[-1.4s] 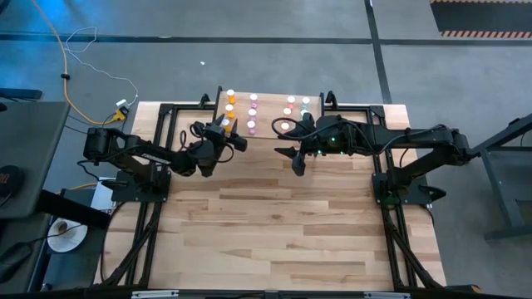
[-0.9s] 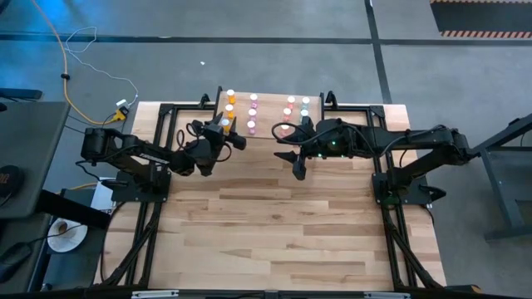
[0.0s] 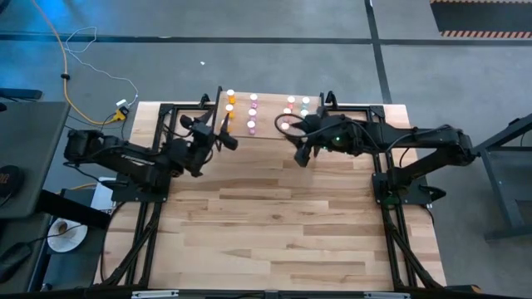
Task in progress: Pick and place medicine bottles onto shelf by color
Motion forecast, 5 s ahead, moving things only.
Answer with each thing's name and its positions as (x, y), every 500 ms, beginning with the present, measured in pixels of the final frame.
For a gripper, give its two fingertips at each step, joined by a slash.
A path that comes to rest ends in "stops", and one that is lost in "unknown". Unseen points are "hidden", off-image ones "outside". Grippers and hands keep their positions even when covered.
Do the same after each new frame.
robot's left gripper: (217, 107)/(229, 113) (205, 112)/(218, 119) (205, 120)/(217, 128) (204, 120)/(217, 128) (204, 120)/(217, 128) (204, 120)/(217, 128) (204, 120)/(217, 127) (208, 121)/(221, 129) (220, 137)/(230, 149) (224, 165)/(223, 179) (219, 169)/(218, 182)
robot's right gripper: (283, 137)/(289, 127) (299, 123)/(307, 115) (313, 121)/(321, 115) (319, 124)/(329, 119) (318, 129)/(327, 124) (321, 124)/(331, 120) (324, 121)/(333, 117) (324, 119)/(334, 114) (323, 124)/(332, 118) (301, 158)/(304, 146) (304, 181)/(306, 169)

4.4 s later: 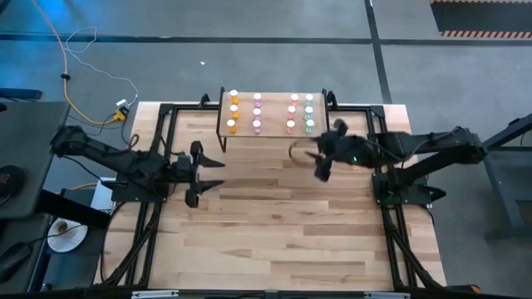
robot's left gripper: (227, 167)/(227, 182) (220, 168)/(219, 181) (213, 168)/(212, 181) (210, 169)/(209, 182) (208, 164)/(209, 177) stops
robot's right gripper: (306, 149)/(311, 138) (302, 179)/(303, 167) (315, 184)/(316, 173) (327, 181)/(328, 170) (329, 176)/(331, 166) stops

